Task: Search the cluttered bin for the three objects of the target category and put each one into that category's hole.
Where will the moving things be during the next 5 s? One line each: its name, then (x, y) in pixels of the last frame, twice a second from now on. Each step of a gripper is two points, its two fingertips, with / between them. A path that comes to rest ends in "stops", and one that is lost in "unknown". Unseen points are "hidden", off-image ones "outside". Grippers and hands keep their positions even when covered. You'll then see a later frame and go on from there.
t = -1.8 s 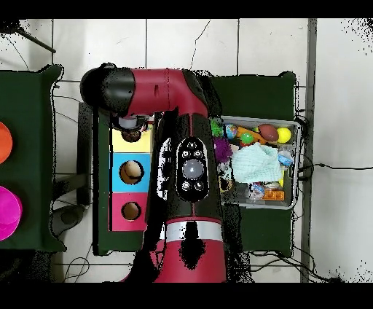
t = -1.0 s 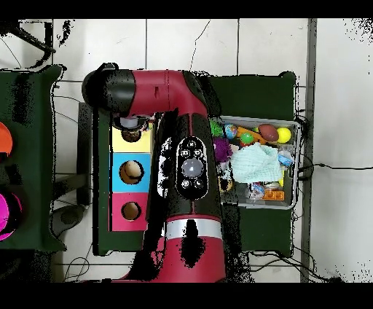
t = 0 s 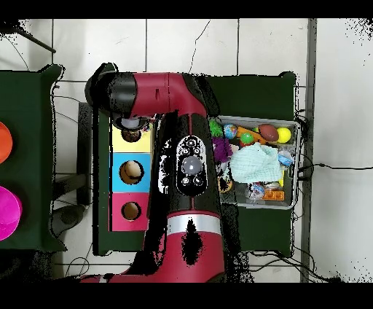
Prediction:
small multicolored plush toy: (146, 126) (146, 126) (146, 127) (142, 129) (131, 135) (129, 136) (134, 135) stops
gripper: (145, 116)/(148, 116) (147, 116)/(147, 116) (147, 117)/(147, 117) (142, 119)/(142, 119) (126, 128)/(126, 128) (122, 130)/(122, 130) (130, 128)/(130, 128) (136, 128)/(136, 128) stops

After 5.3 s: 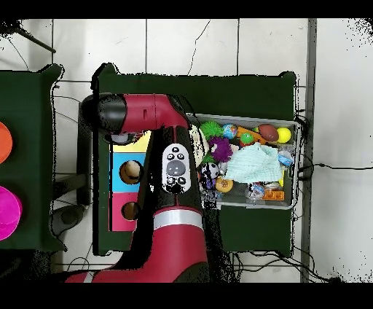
gripper: (135, 131)/(135, 131) (135, 133)/(139, 133) (131, 133)/(141, 133) (131, 133)/(141, 133) (131, 134)/(141, 134) (138, 130)/(138, 130) (138, 126)/(138, 126) (140, 125)/(140, 125) (135, 128)/(147, 128) (135, 130)/(148, 131) (148, 130)/(161, 131)

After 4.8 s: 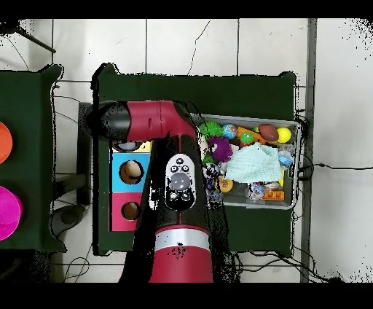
striped tiger toy: hidden (181, 159) (181, 159) (181, 159) (181, 159) hidden hidden hidden (181, 159) (192, 159) (212, 160)
cream cloth: (190, 146) (190, 146) (190, 146) (190, 146) (190, 146) (190, 146) (190, 146) (190, 146) (189, 146) (193, 146) (202, 145)
purple spiky ball: (220, 149) hidden hidden (220, 149) hidden hidden (220, 149) (220, 149) (220, 149) (221, 149) (225, 143)
gripper: (137, 132)/(149, 132) (159, 127)/(172, 129) (184, 120)/(198, 123) (185, 120)/(198, 123) (180, 130)/(193, 132) (184, 145)/(184, 145) (185, 152)/(185, 152) (182, 149)/(182, 149) (167, 156)/(167, 156) (181, 161)/(181, 161) (208, 160)/(208, 160)

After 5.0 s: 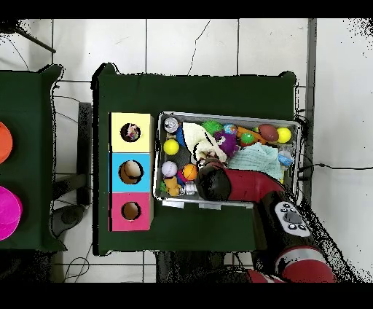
striped tiger toy: (212, 160) (219, 162) (219, 162) (220, 162) (224, 160) (234, 157) (237, 159) (237, 170) stops
gripper: (212, 161)/(212, 161) (223, 163)/(223, 163) (221, 163)/(221, 163) (222, 164)/(222, 164) (229, 166)/(229, 166) (238, 153)/(238, 153) (238, 141)/(238, 141) (239, 141)/(239, 141) (235, 139)/(235, 139) (232, 137)/(232, 137) (206, 127)/(206, 127)

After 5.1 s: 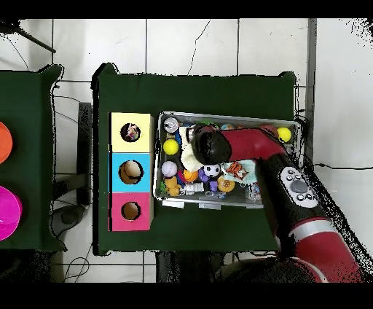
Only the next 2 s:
cream cloth: (197, 148) (189, 147) (185, 147) stops
gripper: (196, 127)/(196, 127) (156, 147)/(156, 147) (165, 154)/(165, 154) (202, 160)/(202, 160) (236, 158)/(236, 158)

